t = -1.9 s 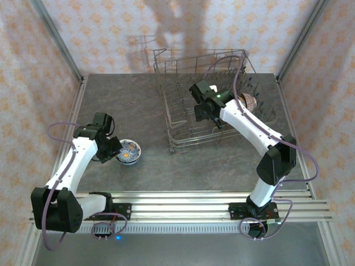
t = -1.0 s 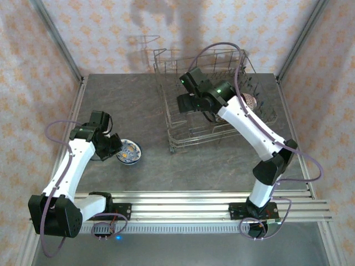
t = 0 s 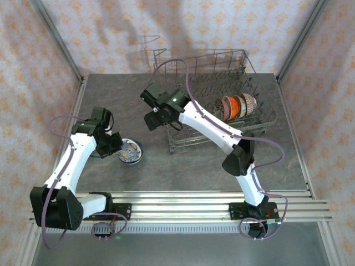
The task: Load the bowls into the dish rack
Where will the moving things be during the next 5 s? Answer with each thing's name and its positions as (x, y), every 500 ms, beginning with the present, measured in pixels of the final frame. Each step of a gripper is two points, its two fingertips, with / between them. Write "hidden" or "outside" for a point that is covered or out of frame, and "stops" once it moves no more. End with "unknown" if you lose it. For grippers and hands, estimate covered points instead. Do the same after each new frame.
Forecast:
robot's right gripper: (152, 124)/(168, 116) (150, 127)/(167, 118) (150, 114)/(168, 104) (133, 129)/(148, 117) (135, 143)/(147, 133) (135, 152)/(148, 142) (134, 155)/(147, 146) (133, 156)/(146, 147) (133, 155)/(146, 146) (137, 148)/(150, 141) (140, 144)/(151, 138)

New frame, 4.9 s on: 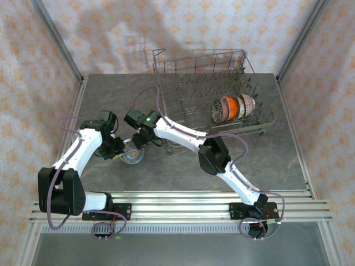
blue and yellow floral bowl: (131, 151) (132, 151) (132, 151) (132, 151) (132, 150) (131, 147) (131, 132) (140, 106) (177, 86) (212, 80) (218, 88)
robot's left gripper: (118, 155)/(120, 154) (119, 155)/(120, 155) (120, 154)/(120, 154) (121, 154)/(121, 154) (117, 145)/(120, 144) (115, 143)/(118, 141) (110, 126)/(115, 124) (116, 119)/(119, 117) (138, 120)/(142, 119) (152, 122)/(155, 120) (161, 126)/(163, 125)
robot's right gripper: (141, 145)/(151, 139) (138, 144)/(147, 138) (141, 146)/(146, 143) (141, 143)/(142, 143) (140, 143)/(141, 143) (140, 139)/(140, 138) (141, 127)/(142, 127) (150, 100)/(150, 100) (189, 73)/(190, 73) (231, 79)/(231, 79) (225, 88)/(226, 88)

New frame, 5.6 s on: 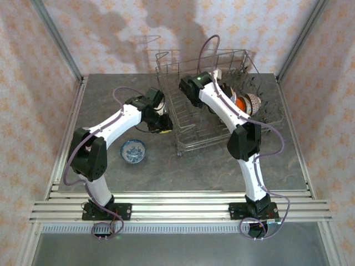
blue and yellow floral bowl: (226, 96) (225, 97) (224, 99) (221, 103) (219, 106) (218, 108) (217, 110) (217, 112) stops
robot's left gripper: (168, 130)/(171, 130) (158, 124)/(161, 123) (150, 125)/(153, 123) (147, 123)/(150, 122) (143, 122)/(146, 121) (140, 124)/(144, 123) (135, 126)/(138, 124) (120, 132)/(127, 129) (109, 151)/(118, 146) (113, 162)/(122, 157) (115, 160)/(123, 156)
robot's right gripper: (231, 92)/(232, 92) (231, 93)/(231, 93) (228, 95)/(229, 95) (221, 97)/(222, 97) (219, 104)/(222, 101) (215, 111)/(220, 107) (212, 112)/(221, 107) (212, 109)/(226, 103) (210, 113)/(224, 106) (216, 111)/(231, 106) (217, 111)/(232, 105)

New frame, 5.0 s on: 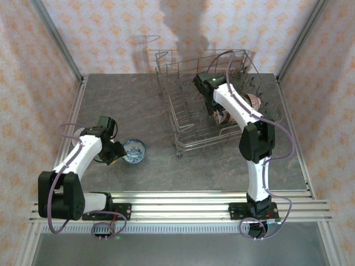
blue and white bowl: (133, 151) (134, 151) (135, 144) (137, 116) (143, 98) (149, 97) (150, 97) (152, 98) (170, 95) hidden hidden
robot's left gripper: (115, 160)/(123, 156) (120, 160)/(125, 157) (125, 156)/(126, 156) (124, 129)/(124, 129) (135, 101)/(135, 101) (138, 101)/(138, 101) (138, 102)/(139, 102) (140, 102)/(140, 102) (129, 102)/(140, 98) (154, 107)/(166, 103) (169, 108)/(177, 106)
robot's right gripper: (217, 111)/(232, 105) (216, 108)/(231, 103) (214, 110)/(229, 105) (202, 89)/(218, 87) (172, 91)/(186, 88) (164, 96)/(175, 93) (161, 95)/(169, 93) (164, 96)/(165, 96) (185, 93)/(185, 93) (233, 70)/(234, 70) (242, 69)/(242, 69)

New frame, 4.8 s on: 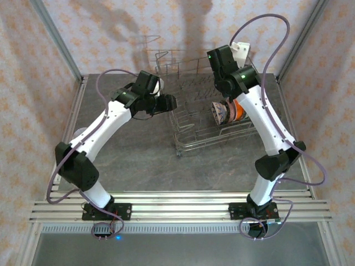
blue and yellow floral bowl: (219, 114) (219, 114) (216, 115) (206, 119) stops
blue and white bowl: hidden hidden hidden hidden (237, 82) (234, 84) (229, 83) (226, 85) (225, 85) hidden hidden
wire dish rack: (216, 102) (216, 102) (213, 103) (204, 106) stops
robot's left gripper: (164, 108)/(175, 105) (173, 106)/(176, 105) (171, 105)/(172, 105) (156, 109)/(157, 109) (148, 105)/(157, 102) (131, 103)/(140, 99) (126, 111)/(136, 107) (126, 112)/(135, 108) (108, 118)/(120, 112) (92, 132)/(103, 125) (89, 135)/(98, 128)
robot's right gripper: (242, 68)/(242, 68) (245, 68)/(246, 68) (250, 69)/(251, 69) (255, 72)/(255, 72) (244, 75)/(245, 75) (239, 77)/(239, 77) (234, 78)/(235, 78) (225, 81)/(233, 79) (217, 82)/(234, 78) (218, 85)/(237, 82) (215, 89)/(233, 86)

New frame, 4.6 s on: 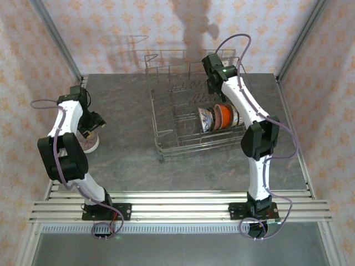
pink patterned bowl: (86, 140) (86, 140) (86, 141) (86, 142) (92, 135) (105, 116) (119, 96) (131, 88) (137, 83) (138, 82) (139, 81)
robot's left gripper: (91, 135)/(101, 127) (89, 135)/(98, 129) (93, 133)/(95, 132) (95, 132)/(95, 132) (97, 132)/(97, 132) (103, 122)/(103, 122) (125, 86)/(125, 86) (138, 72)/(138, 72) (139, 70)/(139, 70) (140, 70)/(140, 70) (142, 72)/(143, 68)
robot's right gripper: (218, 88)/(236, 85) (214, 87)/(233, 85) (214, 86)/(233, 84) (214, 86)/(232, 84) (211, 87)/(229, 85) (204, 77)/(222, 76) (170, 87)/(187, 82) (148, 91)/(163, 85) (146, 83)/(159, 80) (146, 82)/(153, 81) (154, 79)/(154, 79)

